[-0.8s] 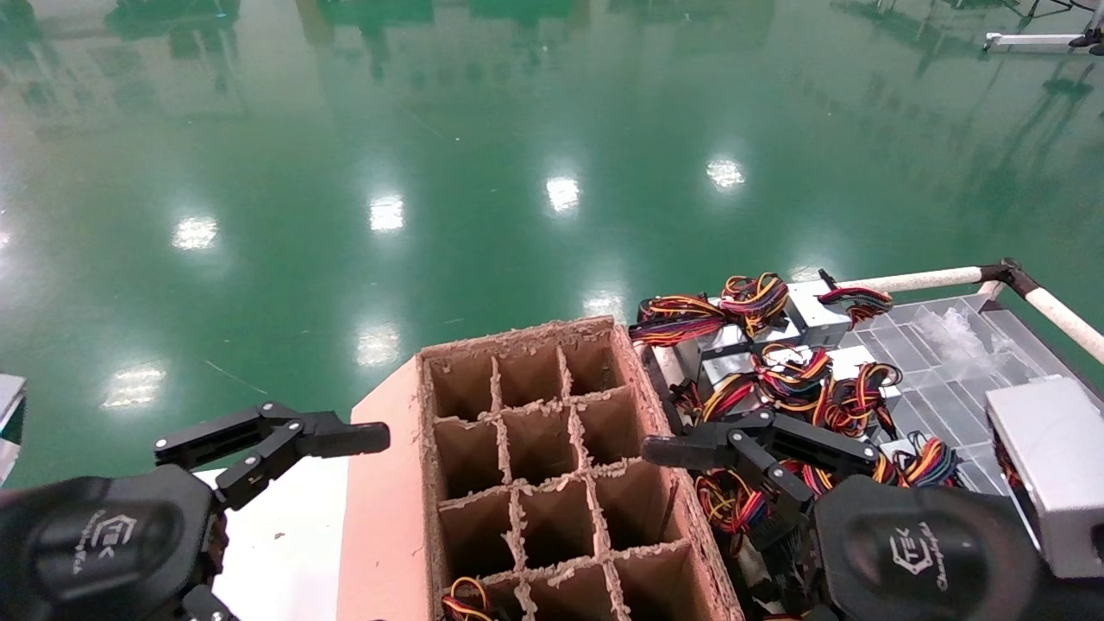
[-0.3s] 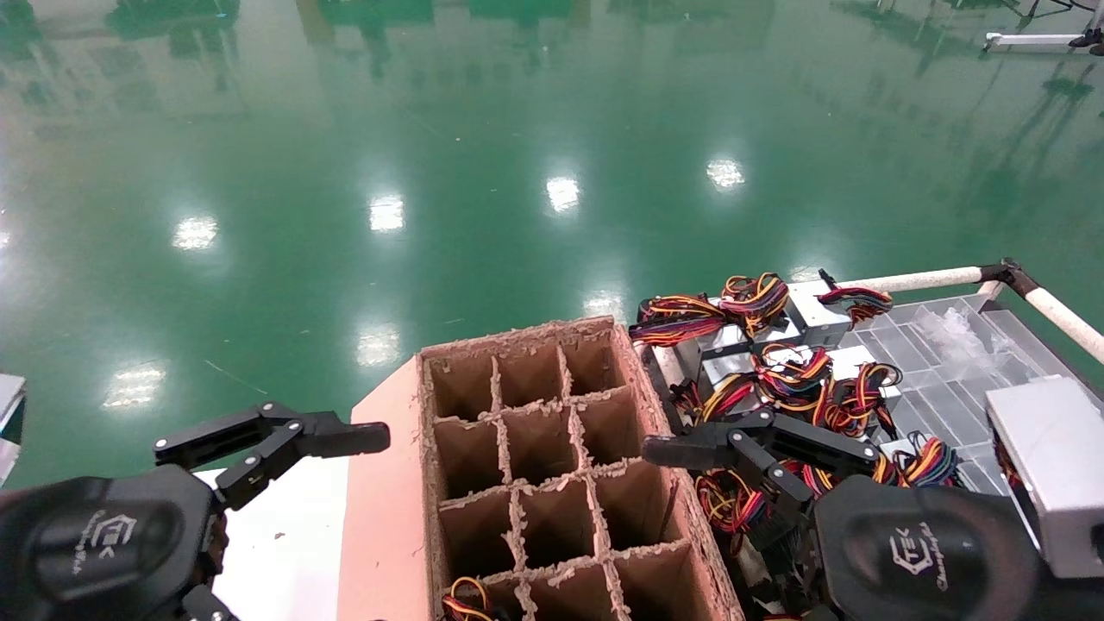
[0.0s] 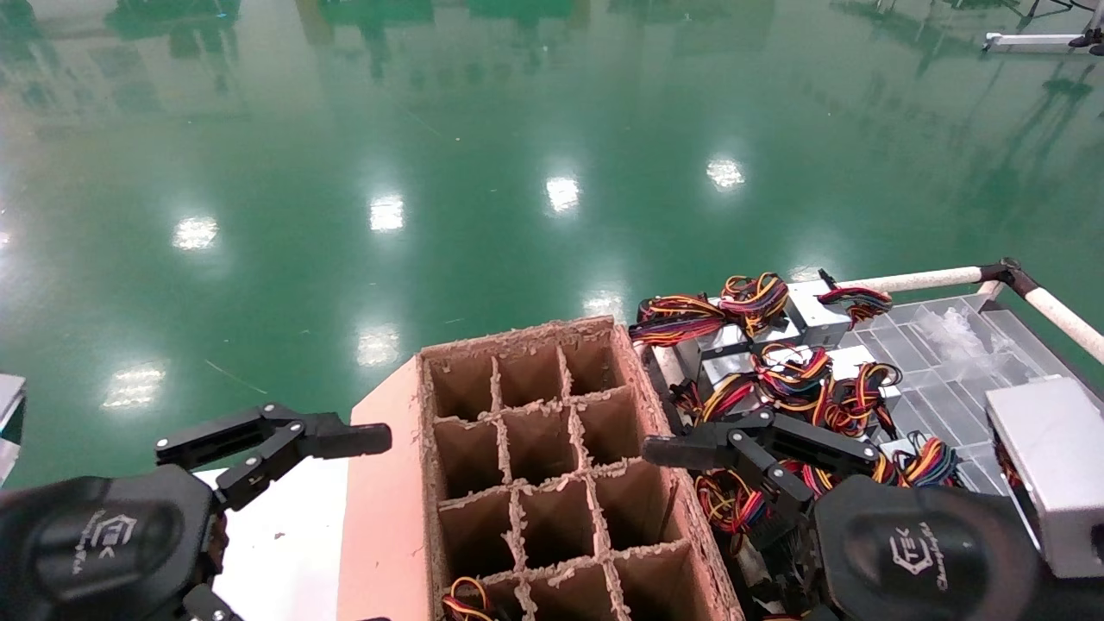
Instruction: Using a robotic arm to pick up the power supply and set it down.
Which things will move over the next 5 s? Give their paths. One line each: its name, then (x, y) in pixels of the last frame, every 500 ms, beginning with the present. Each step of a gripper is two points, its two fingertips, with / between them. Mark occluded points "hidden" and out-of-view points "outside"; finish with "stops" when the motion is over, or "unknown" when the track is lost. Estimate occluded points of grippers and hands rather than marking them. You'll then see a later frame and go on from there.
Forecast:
grey power supply with coloured cables: (480, 612) (480, 612) (480, 612) (480, 612) (480, 613) (480, 614) (480, 615) (484, 602) (491, 579) (567, 450) (768, 335)
robot's left gripper: outside/(388, 433) (393, 602)/(398, 444) (413, 557)/(413, 473) (419, 523)/(420, 500) (420, 517)/(420, 506) (418, 536)/(418, 489) (405, 579)/(407, 458) (385, 617)/(392, 437) outside/(388, 432) stops
robot's right gripper: outside/(654, 479) outside/(636, 491) outside/(571, 547) outside/(518, 587) outside/(496, 601) outside/(488, 613) outside outside (483, 556)/(486, 544) (556, 359)/(559, 347) (798, 180)/(801, 169)

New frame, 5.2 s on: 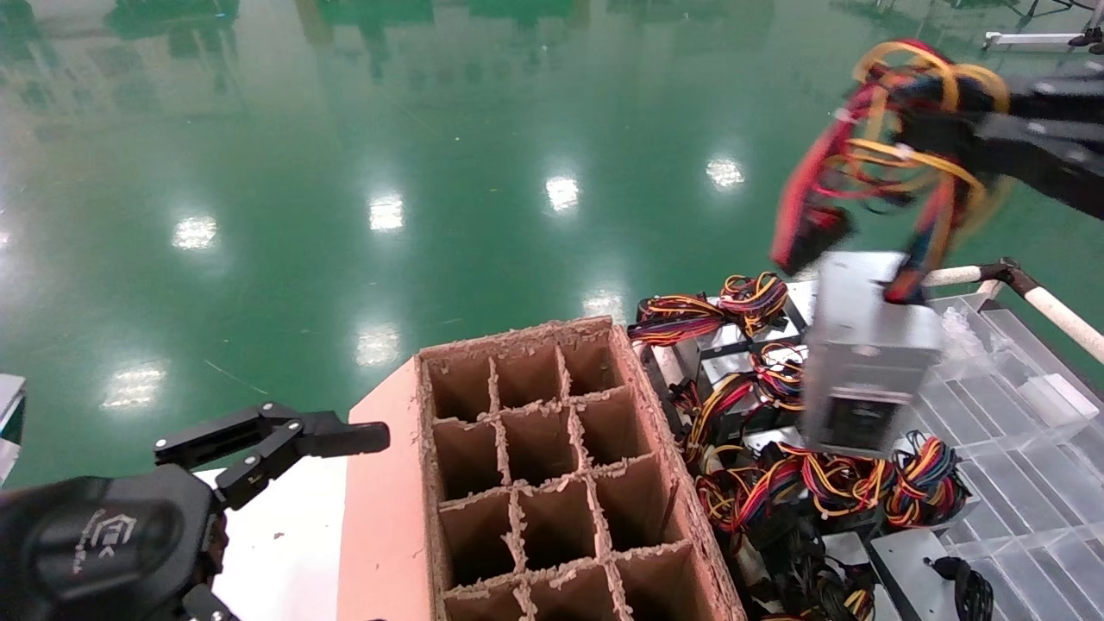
grey power supply with coloured cables: (869, 310) (1031, 405) (1076, 500) (1051, 530) (1038, 541) (1030, 547) (1036, 560) (1038, 570) (1034, 568) (1022, 559) (1019, 559)
robot's right gripper: (906, 168)/(910, 156) outside outside outside (1062, 448)/(1065, 441) (1065, 451)/(1070, 446) outside outside (1086, 514)/(1094, 508) (1081, 500)/(1101, 481) (1031, 504)/(1060, 459)

